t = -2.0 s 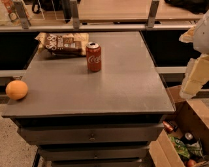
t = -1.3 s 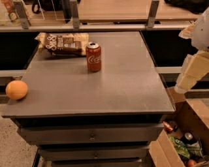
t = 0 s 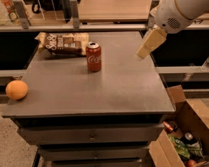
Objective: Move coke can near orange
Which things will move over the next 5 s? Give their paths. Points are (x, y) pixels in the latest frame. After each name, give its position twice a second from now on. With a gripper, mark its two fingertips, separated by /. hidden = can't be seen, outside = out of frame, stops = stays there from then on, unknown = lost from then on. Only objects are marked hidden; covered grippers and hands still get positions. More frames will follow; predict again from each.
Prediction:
robot gripper: (138, 58)/(151, 14) (128, 55)/(141, 14) (117, 57)/(126, 19) (107, 59)/(114, 24) (100, 61)/(106, 29) (93, 64)/(99, 35) (88, 60)/(91, 42) (88, 60)/(90, 44) stops

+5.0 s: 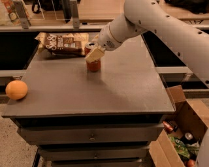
red coke can: (93, 57) (93, 57) (82, 51) (78, 48) (77, 48) (65, 57) (50, 67) (39, 74) (29, 78) (30, 77) (32, 76)
robot gripper: (87, 60)/(89, 44) (87, 60)/(89, 44) (76, 54)/(79, 36) (72, 52)/(75, 33) (71, 52)/(74, 33) (59, 61)/(59, 42) (46, 71)/(43, 52) (35, 79)/(30, 58) (25, 83)/(19, 62) (26, 82)/(19, 61) (30, 83)/(20, 59)

